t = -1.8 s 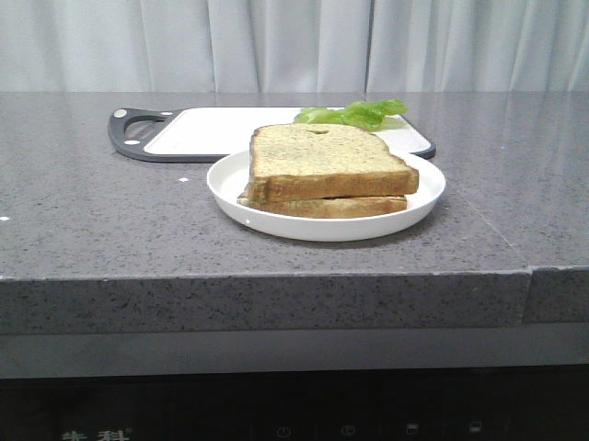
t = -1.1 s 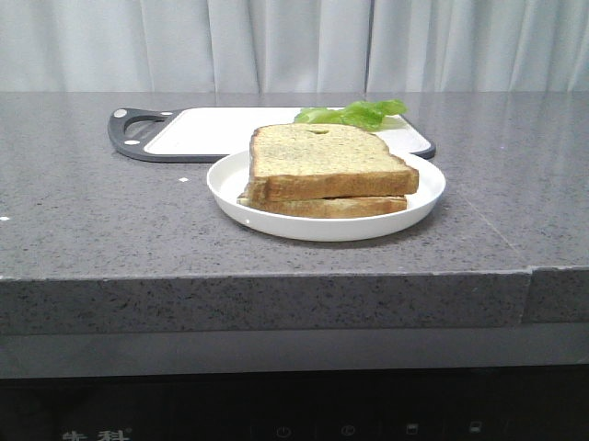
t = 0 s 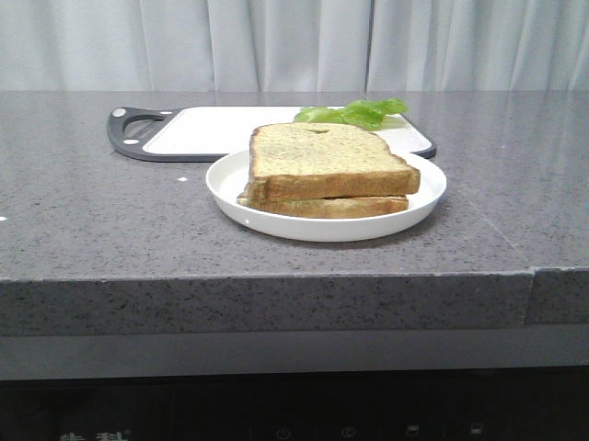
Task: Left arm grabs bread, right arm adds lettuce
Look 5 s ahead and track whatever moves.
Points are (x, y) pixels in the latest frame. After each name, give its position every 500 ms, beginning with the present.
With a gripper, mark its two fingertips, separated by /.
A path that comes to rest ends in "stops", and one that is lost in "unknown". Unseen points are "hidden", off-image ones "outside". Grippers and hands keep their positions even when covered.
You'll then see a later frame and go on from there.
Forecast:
toasted bread slice: (329, 163) (329, 163) (329, 163) (329, 163) (330, 162) (331, 162) (304, 94) (258, 31) (127, 4) (6, 6) hidden
left gripper: outside outside outside (223, 145)/(315, 132) (236, 153)/(311, 142) (260, 167)/(306, 158) outside outside outside outside outside
right gripper: outside outside outside outside outside outside outside outside outside (382, 95)/(426, 82) (368, 117)/(386, 113)

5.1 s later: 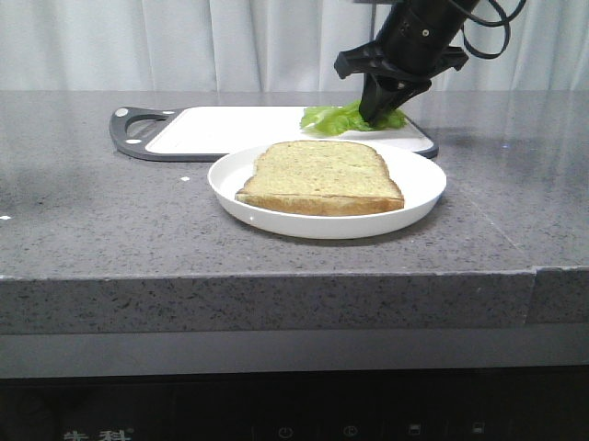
toasted bread slice: hidden hidden hidden hidden hidden (335, 63) (344, 111) (347, 130) stops
green lettuce leaf: (352, 118) (356, 75) (329, 130) (320, 158) (321, 162) stops
left gripper: outside outside outside outside outside (262, 57)/(280, 38) (274, 100)/(293, 79) outside outside outside outside
right gripper: (367, 121)/(378, 119) (375, 77)/(386, 78) (356, 128)/(369, 132) (349, 109)/(379, 103) outside outside outside outside outside outside outside

